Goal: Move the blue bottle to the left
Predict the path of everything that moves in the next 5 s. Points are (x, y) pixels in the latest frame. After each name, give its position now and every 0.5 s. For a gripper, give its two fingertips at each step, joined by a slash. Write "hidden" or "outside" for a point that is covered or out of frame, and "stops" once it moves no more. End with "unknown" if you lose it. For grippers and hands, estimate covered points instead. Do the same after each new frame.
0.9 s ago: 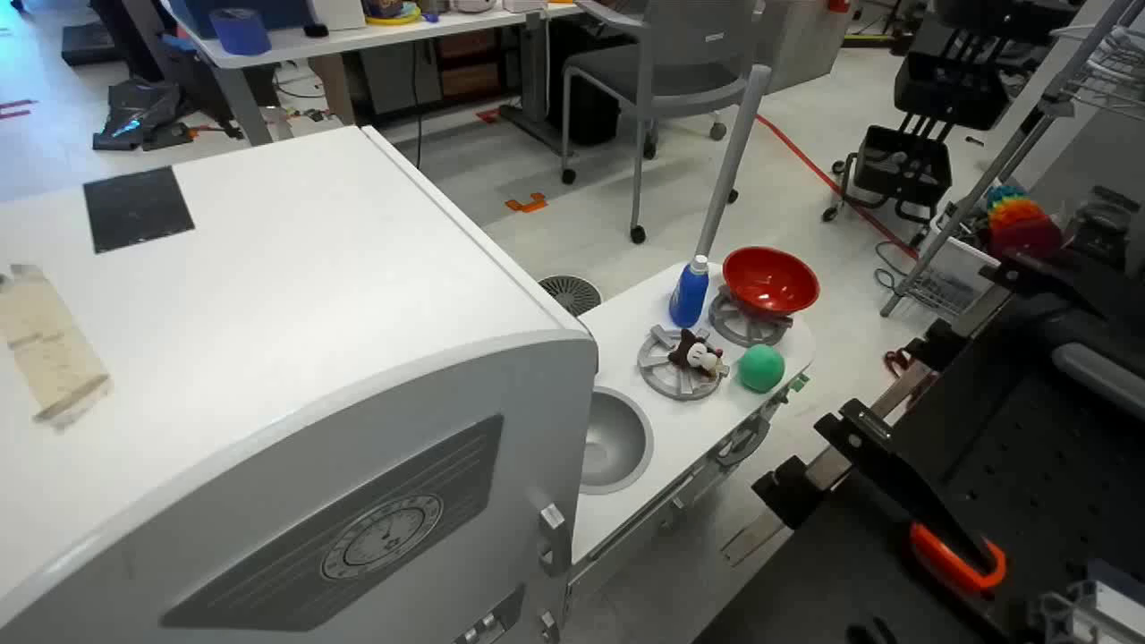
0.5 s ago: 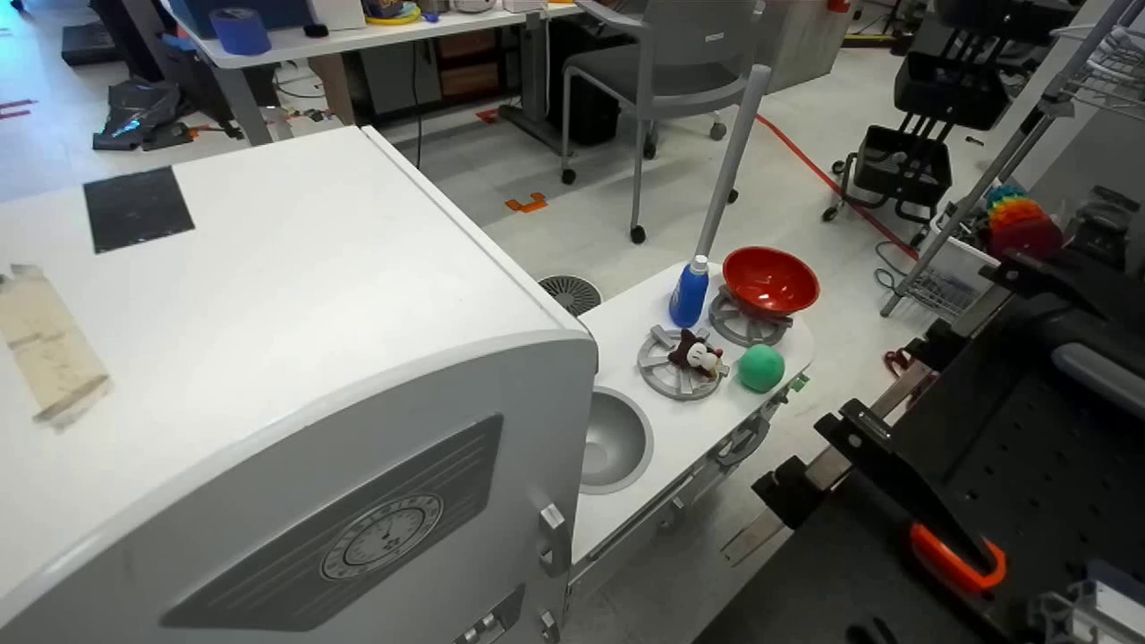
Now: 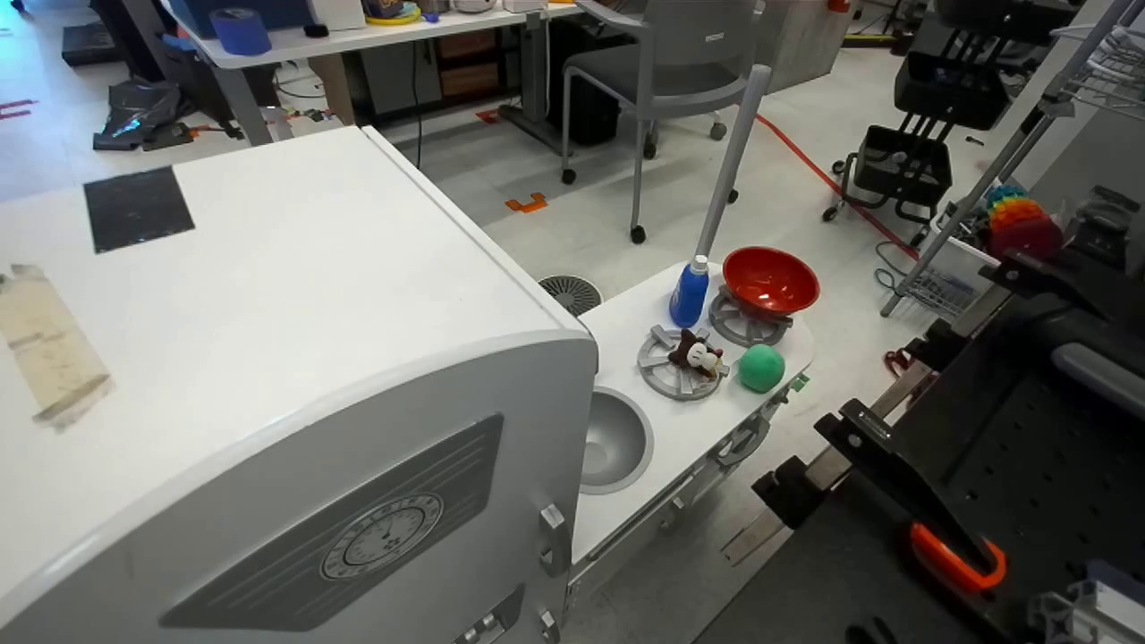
blue bottle: (689, 295) (689, 295) (689, 295) (689, 295) (689, 295) (689, 295) (689, 295) (691, 295) (692, 295) (691, 297) (637, 295)
gripper: outside outside (810, 8)/(709, 32) (768, 135)/(695, 157) (736, 229)/(675, 242) (722, 248)/(664, 251) (729, 249)/(672, 250) (733, 255)/(678, 251) (727, 265)/(692, 262) (712, 264)/(697, 262) (651, 265)/(636, 262)

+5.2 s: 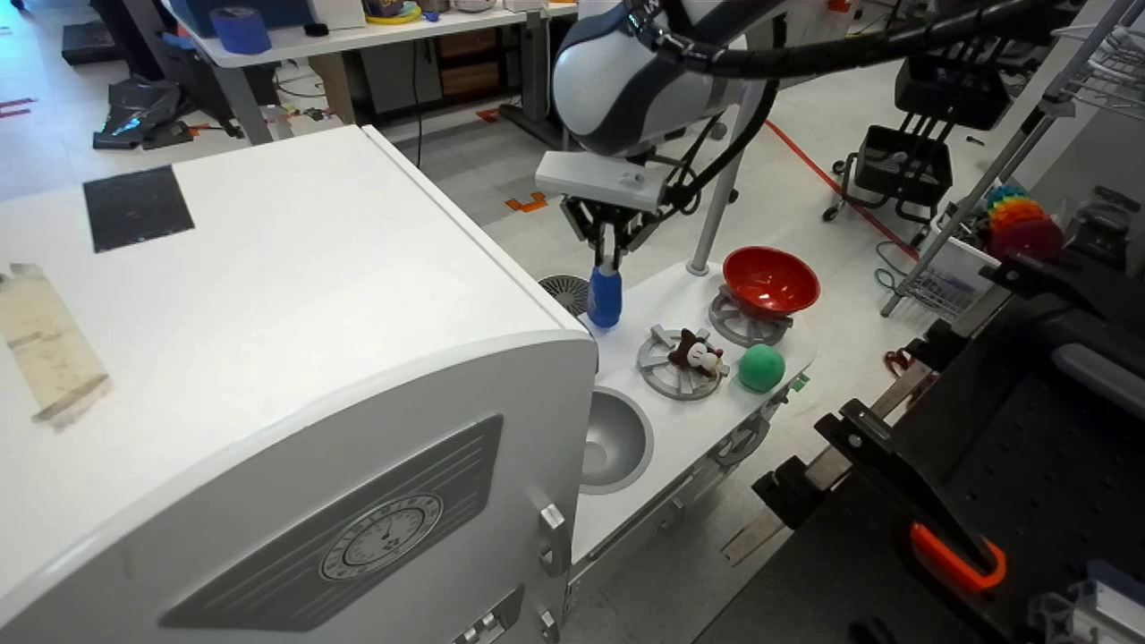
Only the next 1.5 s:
blue bottle: (605, 293) (585, 307) (604, 320) (612, 322)
gripper: (617, 266)/(602, 263) (594, 280)/(579, 276) (614, 292)/(600, 289) (634, 296)/(610, 291)

